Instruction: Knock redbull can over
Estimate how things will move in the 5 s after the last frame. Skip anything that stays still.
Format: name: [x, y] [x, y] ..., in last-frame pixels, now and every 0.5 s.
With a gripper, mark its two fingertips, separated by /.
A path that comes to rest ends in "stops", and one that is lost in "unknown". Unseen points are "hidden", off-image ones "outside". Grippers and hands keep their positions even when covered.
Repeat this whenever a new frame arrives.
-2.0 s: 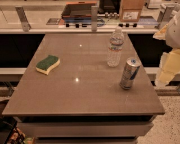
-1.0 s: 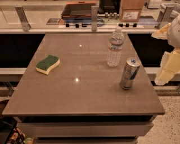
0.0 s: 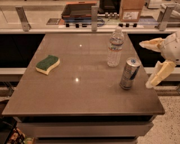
robot gripper: [140, 44]/[147, 86] [138, 49]/[145, 90] [138, 51]/[146, 90] [138, 52]/[147, 89] [137, 53]/[145, 90] [135, 55]/[143, 92] [133, 57]/[140, 95] [129, 57]/[135, 94] [125, 59]/[130, 90] [123, 65]/[125, 82] [121, 67]/[123, 79]

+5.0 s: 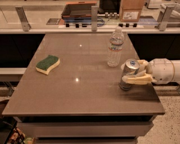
silver and blue Red Bull can: [129, 75] [129, 74] [131, 72] [135, 69] [138, 69] [140, 70] [140, 72] [139, 75] [137, 78] [136, 82] [135, 83]
robot gripper: [121, 67]/[123, 79] [121, 67]/[123, 78] [123, 66]/[124, 76] [126, 62]/[127, 73] [129, 62]/[129, 73] [130, 63]/[131, 74] [130, 66]/[131, 76] [129, 69]/[129, 79] [127, 72]/[126, 82] [126, 77]/[124, 87] [125, 78]/[123, 88]

